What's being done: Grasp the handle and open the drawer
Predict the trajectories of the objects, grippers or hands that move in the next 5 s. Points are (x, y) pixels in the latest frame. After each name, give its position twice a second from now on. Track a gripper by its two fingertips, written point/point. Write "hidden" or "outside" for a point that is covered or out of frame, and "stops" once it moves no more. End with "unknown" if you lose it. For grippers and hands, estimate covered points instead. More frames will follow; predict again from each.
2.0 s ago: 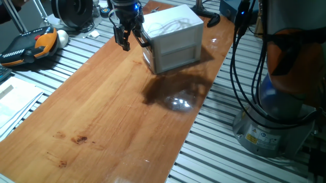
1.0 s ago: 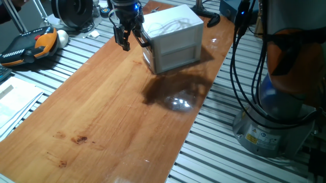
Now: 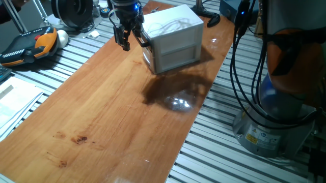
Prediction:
gripper: (126, 50)/(139, 37) (128, 49)/(138, 40) (132, 48)/(135, 44) (133, 46)/(134, 45) (133, 43)/(133, 43) (135, 41)/(135, 41) stops

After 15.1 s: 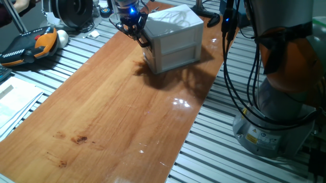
white plastic drawer with black handle: (170, 34) (169, 34) (168, 34) (167, 35) (166, 35) (165, 35) (165, 35) stops
gripper: (136, 38)/(137, 38) (135, 38)/(136, 38) (134, 38)/(135, 38) (133, 39)/(134, 38) (132, 39)/(133, 39) (131, 40)/(132, 40) (131, 41)/(132, 40) (130, 41)/(131, 40) (129, 41)/(130, 41) stops

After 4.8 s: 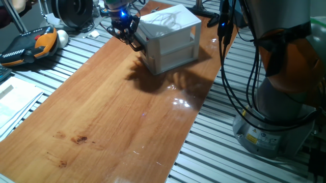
white plastic drawer with black handle: (163, 36) (163, 36) (162, 36) (161, 37) (161, 37) (160, 38) (159, 38) (159, 38) stops
Rubik's cube: (150, 38) (149, 38) (148, 38) (148, 38) (147, 39) (146, 39) (146, 40) stops
gripper: (128, 42)/(129, 42) (127, 43)/(128, 42) (126, 43)/(127, 43) (126, 44)/(127, 43) (125, 44)/(126, 44) (124, 44)/(125, 44) (123, 45)/(124, 45) (122, 46)/(123, 45) (121, 47)/(122, 46) stops

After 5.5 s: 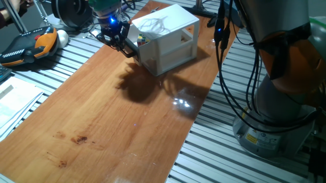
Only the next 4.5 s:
white plastic drawer with black handle: (156, 40) (156, 40) (155, 41) (155, 41) (154, 42) (153, 42) (152, 43) (152, 43) stops
Rubik's cube: (143, 42) (142, 42) (141, 43) (141, 43) (140, 44) (140, 44) (139, 45) (138, 45) (137, 46) (136, 47)
gripper: (119, 49)/(120, 48) (118, 49)/(119, 49) (117, 50)/(118, 49) (116, 50)/(117, 50) (116, 51)/(117, 50) (115, 52)/(116, 51) (114, 53)/(115, 52) (113, 54)/(114, 53) (112, 54)/(113, 54) (111, 55)/(112, 55)

